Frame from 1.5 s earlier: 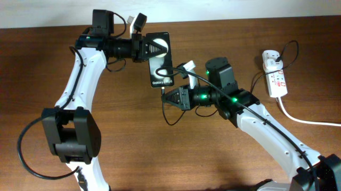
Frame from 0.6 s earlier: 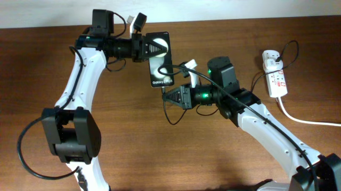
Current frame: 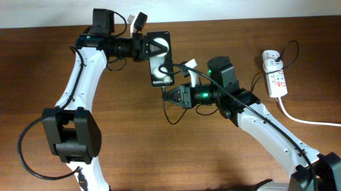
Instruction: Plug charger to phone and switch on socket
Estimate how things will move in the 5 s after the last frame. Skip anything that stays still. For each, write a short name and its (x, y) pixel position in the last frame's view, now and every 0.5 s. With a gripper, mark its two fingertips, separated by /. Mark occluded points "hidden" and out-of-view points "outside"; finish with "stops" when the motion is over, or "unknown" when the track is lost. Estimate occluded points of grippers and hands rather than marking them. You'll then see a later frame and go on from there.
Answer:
black Galaxy smartphone: (160, 59) (162, 60) (158, 72) (156, 84) (156, 88) (156, 94) stops
robot's left gripper: (167, 49)/(167, 49) (168, 50)/(168, 50) (161, 63)/(161, 63) (160, 75)/(160, 74) (160, 81)/(160, 81) (160, 89)/(160, 88) (156, 90)/(161, 88) (148, 89)/(157, 86) (127, 87)/(137, 85) (105, 49)/(132, 46) (105, 49)/(132, 46)
robot's right gripper: (164, 96)/(164, 96) (163, 99)/(168, 97) (162, 102)/(171, 99) (162, 102)/(171, 98) (162, 102)/(171, 98) (162, 102)/(171, 98) (162, 102)/(171, 98) (162, 102)/(171, 98) (164, 106)/(175, 103) (197, 108)/(197, 108) (262, 94)/(262, 94)

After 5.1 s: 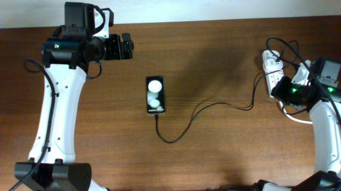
robot's right gripper: (273, 90)/(273, 90) (299, 71)/(299, 71) (296, 68)/(296, 68) (291, 71)/(291, 71) (285, 67)/(285, 67) (282, 70)/(282, 70) (280, 70)/(280, 70) (279, 72)/(279, 72) (304, 72)/(304, 72) (282, 45)/(282, 45) (259, 74)/(264, 73)

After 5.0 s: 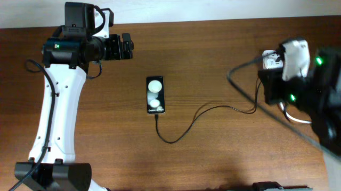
robot's left gripper: (105, 49)/(132, 46) (105, 49)/(132, 46) (105, 49)/(132, 46) (105, 49)/(132, 46) (105, 49)/(132, 46) (105, 49)/(132, 46) (106, 49)/(133, 47) (106, 49)/(133, 47) (99, 59)/(129, 63) (102, 105)/(131, 113) (100, 118)/(128, 124)
robot's right gripper: (259, 74)/(264, 73) (247, 95)/(279, 89) (249, 91)/(282, 83) (250, 105)/(286, 96) (242, 113)/(275, 104) (239, 112)/(271, 104) (231, 119)/(259, 111) stops

